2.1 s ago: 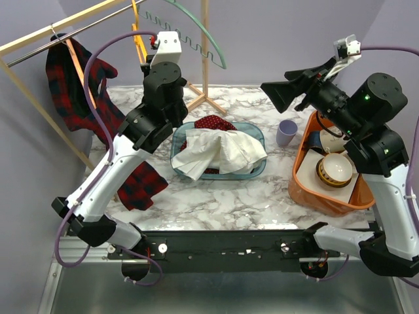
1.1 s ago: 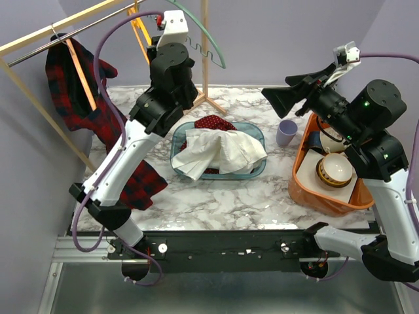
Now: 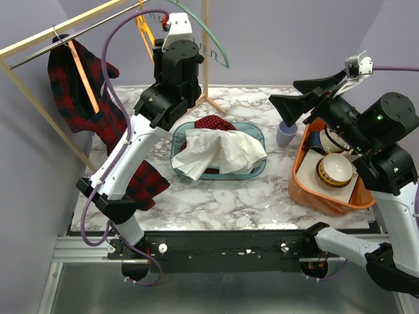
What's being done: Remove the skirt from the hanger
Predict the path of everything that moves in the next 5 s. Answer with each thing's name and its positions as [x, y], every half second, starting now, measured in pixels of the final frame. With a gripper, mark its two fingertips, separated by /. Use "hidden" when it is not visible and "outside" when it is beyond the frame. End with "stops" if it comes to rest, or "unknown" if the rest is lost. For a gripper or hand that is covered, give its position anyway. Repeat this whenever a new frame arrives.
red plaid skirt: [105, 124] [104, 124] [104, 124] [107, 124] [111, 126] [113, 127] [116, 127] [117, 131] [121, 135] [124, 139] [129, 148]
peach wavy hanger with metal hook: [81, 72] [79, 71] [79, 71] [83, 71] [88, 71] [87, 71] [87, 71] [90, 78] [97, 87] [102, 98] [114, 113]
yellow-orange plastic hanger: [148, 43] [149, 48] [148, 52] [149, 52] [149, 52] [149, 52] [149, 52] [150, 52] [153, 51] [148, 52] [153, 50]
robot's left gripper: [155, 57]/[164, 56] [142, 56]/[178, 57] [84, 84]/[117, 76] [78, 93]/[103, 86] [93, 88]/[94, 88] [93, 81]/[94, 81] [88, 80]/[89, 80] [85, 96]/[86, 96] [91, 103]/[91, 103] [94, 112]/[95, 112] [100, 131]/[101, 131]
robot's right gripper: [272, 93]/[294, 81] [249, 98]/[268, 89] [229, 109]/[246, 101] [232, 111]/[249, 102] [231, 110]/[248, 100] [232, 111]/[250, 102] [236, 114]/[253, 104] [243, 117]/[259, 104] [242, 118]/[258, 106] [233, 117]/[248, 104] [215, 110]/[226, 96]

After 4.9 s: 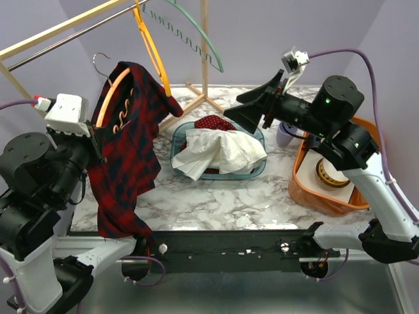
red plaid skirt: [128, 147] [134, 154] [152, 162] [154, 169] [157, 165] [161, 162] [158, 161] [154, 160] [154, 165] [211, 173] [242, 141]
peach wavy hanger with metal hook: [114, 110] [116, 127] [126, 141] [136, 141] [139, 135] [141, 130] [124, 107] [105, 83] [87, 68] [110, 58] [80, 52]
yellow-orange plastic hanger: [153, 51] [155, 46] [143, 37] [147, 37] stops
robot's left gripper: [102, 126]/[102, 126] [89, 156]/[90, 156] [92, 181]/[92, 181] [104, 177]/[104, 177] [107, 173]/[108, 173] [107, 161]/[108, 161] [89, 140]/[89, 140] [78, 133]/[79, 133] [50, 120]/[51, 120] [92, 73]/[92, 73] [51, 77]/[51, 76]
robot's right gripper: [224, 111]/[236, 98] [189, 122]/[196, 102] [186, 116]/[193, 86] [196, 129]/[206, 97] [208, 116]/[222, 85] [217, 96]/[217, 96] [228, 97]/[228, 97] [229, 103]/[229, 103] [232, 104]/[232, 104] [221, 126]/[221, 126] [262, 62]/[262, 62]

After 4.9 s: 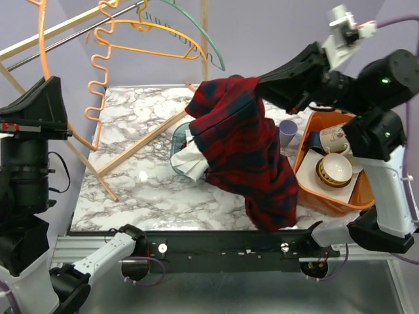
red plaid skirt: [244, 145] [237, 130] [232, 121] [238, 130] [243, 130] [249, 131] [254, 127] [253, 99] [254, 89] [234, 90] [236, 129]
peach wavy hanger with metal hook: [76, 49] [90, 59] [90, 92] [77, 108] [80, 99] [83, 91] [86, 85] [88, 83] [90, 81] [90, 75] [90, 77]
green wavy hanger: [184, 30] [184, 29] [185, 27] [184, 27] [183, 28] [183, 28] [182, 29] [179, 27] [178, 24] stops
robot's left gripper: [55, 73]/[56, 73] [70, 87]/[71, 87] [66, 113]/[67, 113] [64, 116]/[65, 116] [72, 100]/[72, 100] [77, 89]/[77, 89] [83, 88]/[87, 87] [73, 89]/[113, 89] [91, 72]/[130, 86] [139, 80]/[170, 99] [132, 87]/[163, 109]
robot's right gripper: [245, 83]/[245, 83] [260, 36]/[260, 36] [251, 50]/[251, 50] [261, 49]/[261, 49] [266, 48]/[266, 48] [269, 47]/[269, 47] [278, 53]/[278, 53] [274, 17]/[274, 17] outside outside [248, 84]/[248, 84]

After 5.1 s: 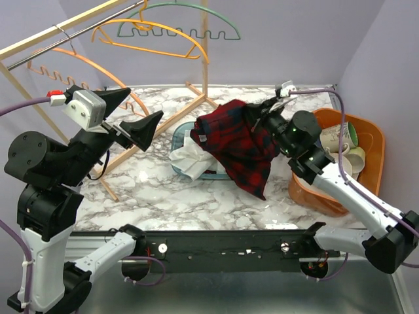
red plaid skirt: [239, 144] [233, 150] [228, 153] [225, 156] [225, 156] [223, 151] [219, 134] [216, 120] [217, 136] [217, 151] [218, 150]
green wavy hanger: [179, 23] [181, 26] [183, 29] stops
robot's left gripper: [132, 87]/[164, 109] [131, 94]/[162, 113] [130, 102]/[161, 120] [118, 106]/[151, 122] [117, 108]/[150, 122] [115, 109]/[148, 122] [115, 110]/[149, 123] [113, 109]/[147, 122] stops
robot's right gripper: [242, 104]/[242, 104] [213, 156]/[214, 156] [204, 147]/[220, 145] [218, 138]/[237, 145] [232, 152]/[252, 161] [240, 146]/[240, 146] [224, 106]/[224, 106] [217, 70]/[217, 70] [226, 141]/[226, 141] [219, 157]/[229, 159] [222, 147]/[242, 136]

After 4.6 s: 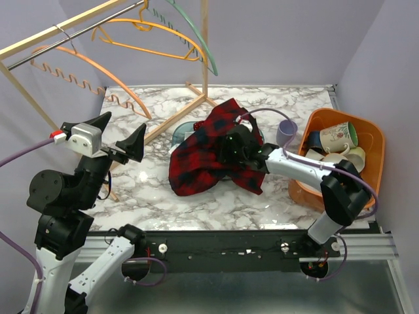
red plaid skirt: [217, 151] [218, 150] [219, 150] [219, 150] [220, 148] [224, 143] [225, 149] [226, 149] [227, 149] [224, 149] [223, 148]
robot's left gripper: [112, 110]/[146, 122] [111, 110]/[145, 121] [101, 114]/[137, 125] [100, 115]/[136, 126] [100, 116]/[136, 127] [100, 115]/[136, 126] [105, 113]/[140, 124] [111, 113]/[145, 124] [113, 113]/[146, 124] [115, 113]/[147, 124] [117, 111]/[149, 123]
robot's right gripper: [218, 156]/[231, 158] [222, 151]/[240, 138] [195, 195]/[194, 169] [191, 200]/[182, 182] [182, 179]/[182, 178] [185, 144]/[185, 144] [198, 151]/[198, 151] [200, 152]/[202, 152] [195, 146]/[211, 144] [227, 132]/[238, 132] [231, 149]/[235, 149]

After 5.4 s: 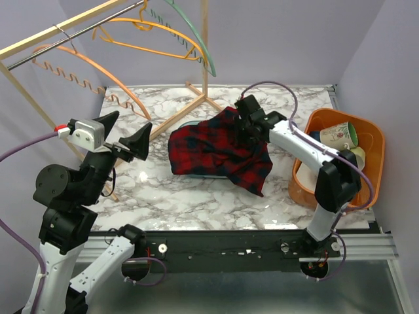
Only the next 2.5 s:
robot's left gripper: [120, 110]/[152, 121] [120, 110]/[152, 120] [124, 110]/[155, 121] [124, 108]/[156, 118] [164, 110]/[189, 120] [190, 123]/[212, 138]
robot's right gripper: [236, 141]/[243, 141] [235, 107]/[246, 107] [229, 147]/[237, 146] [226, 138]/[246, 136] [245, 123]/[269, 121] [262, 131]/[283, 128]

